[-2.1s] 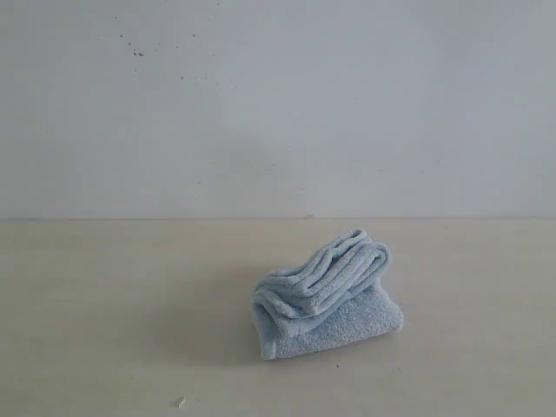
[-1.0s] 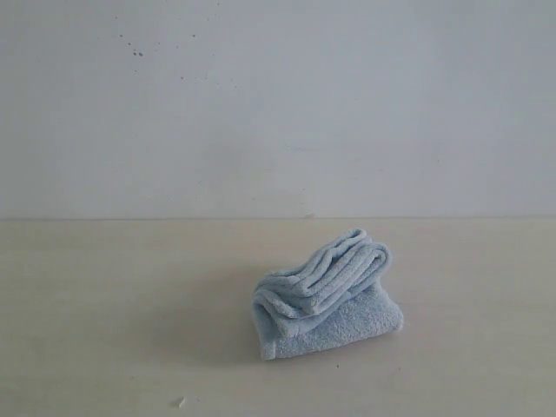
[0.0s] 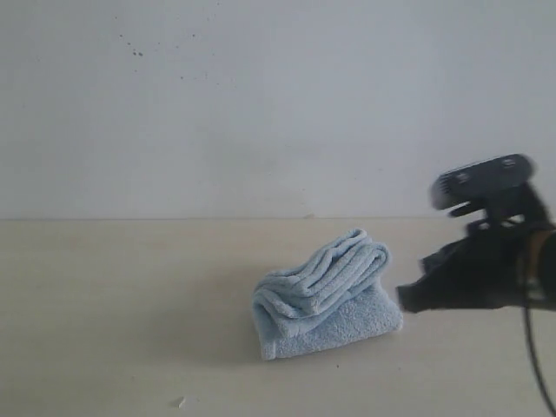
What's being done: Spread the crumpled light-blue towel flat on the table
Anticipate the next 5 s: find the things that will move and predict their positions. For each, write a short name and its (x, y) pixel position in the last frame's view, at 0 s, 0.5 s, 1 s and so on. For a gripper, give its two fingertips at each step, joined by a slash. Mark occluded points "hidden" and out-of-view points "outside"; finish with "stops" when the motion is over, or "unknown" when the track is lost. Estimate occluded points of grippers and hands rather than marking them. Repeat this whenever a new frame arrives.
light-blue towel: (326, 301) (326, 301) (326, 301) (326, 301) (326, 301) (326, 301) (318, 292) (315, 286) (340, 325) (350, 345) (350, 345)
robot's right gripper: (427, 267)/(428, 266) (352, 332)/(353, 330) (262, 343)/(263, 341) (275, 364)/(288, 330) (268, 344)/(288, 316) (288, 351)/(290, 348) (300, 329)/(301, 328) (319, 225)/(320, 225) (422, 296)/(424, 294) (467, 353)/(498, 316) (411, 316)/(448, 314)

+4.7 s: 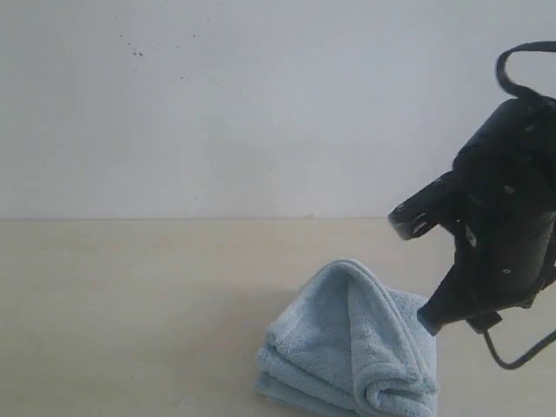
light-blue towel: (350, 345) (350, 345) (350, 345) (350, 345) (350, 345) (350, 344) (353, 337) (358, 327) (361, 321) stops
robot's left gripper: outside outside outside outside outside outside outside outside (137, 296)/(154, 302) (274, 393)/(299, 386) (269, 383)/(301, 382)
robot's right gripper: (476, 326)/(513, 298) (406, 353)/(442, 352) (400, 331)/(433, 346) (423, 366)/(437, 377) (412, 370)/(422, 378) (385, 371)/(398, 382) (376, 302)/(377, 303) (417, 222)/(418, 222) (434, 236)/(435, 236) (435, 230)/(436, 230) (435, 229)/(436, 230)

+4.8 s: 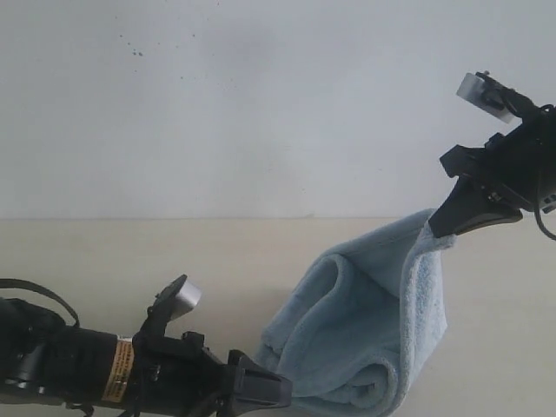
light-blue towel: (362, 320) (363, 319) (364, 319) (328, 301) (292, 283) (254, 264) (261, 276) (263, 292) (276, 323) (292, 349) (298, 359)
robot's left gripper: (260, 397)/(292, 396) (297, 382)/(328, 381) (292, 387)/(320, 387) (286, 325)/(289, 324) (178, 132)/(180, 132) (51, 25)/(54, 24) outside/(1, 18) outside outside outside outside
robot's right gripper: (435, 229)/(436, 229) (435, 230)/(436, 230) (435, 230)/(436, 230) (437, 231)/(438, 231) (445, 239)/(446, 239) (514, 187)/(515, 187) outside outside outside outside outside

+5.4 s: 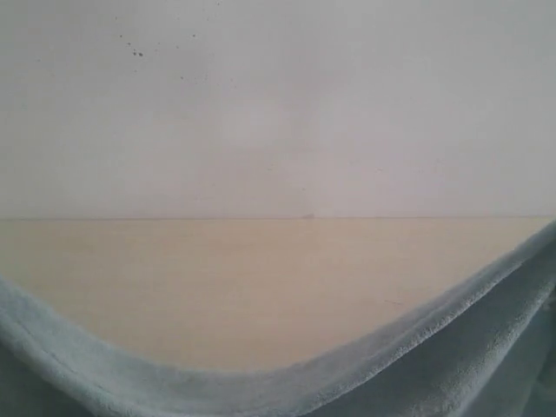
light-blue towel: (295, 395) (291, 200) (282, 248) (279, 331) (279, 352) stops
robot's left gripper: outside outside outside outside outside (2, 215)/(13, 220) (31, 289)/(34, 289) (104, 262)/(107, 263) (109, 258)/(112, 258) (81, 278)/(83, 278) (79, 260)/(82, 260)
robot's right gripper: outside outside outside outside (547, 316)/outside (551, 197)/(554, 197) (494, 311)/(496, 311) (484, 315)/(486, 315) (489, 260)/(491, 260) (492, 362)/(494, 362) (536, 379)/(538, 379)

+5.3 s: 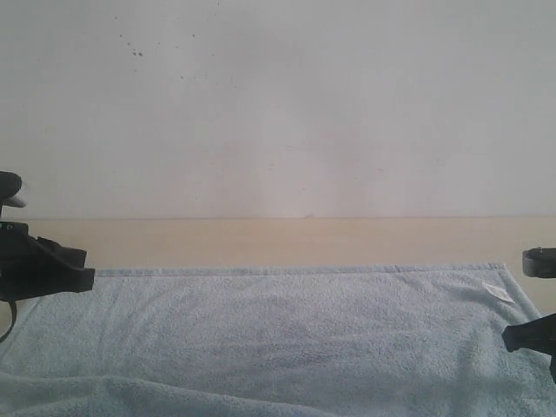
robot's left gripper: (79, 260)/(82, 260) (79, 262)/(82, 262) (80, 261)/(83, 262) (87, 258)/(90, 259) (103, 307)/(106, 308) (114, 304)/(116, 305) (102, 330)/(104, 331) (105, 351)/(107, 352) (105, 351)/(107, 352) (119, 279)/(122, 280) (32, 272)/(35, 272)
robot's right gripper: (553, 376)/(554, 376) (548, 380)/(551, 380) (551, 386)/(553, 386) outside (387, 324)/(389, 324) (149, 415)/(152, 414) outside outside outside (128, 347)/(130, 345) (532, 350)/(534, 350)

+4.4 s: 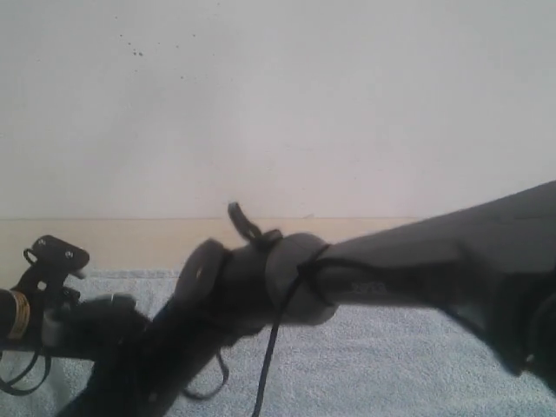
robot's left gripper: (111, 331)/(113, 332) (90, 270)/(92, 271) outside outside stops
robot's right gripper: outside (512, 362)/(514, 361) outside outside outside outside outside outside outside stops

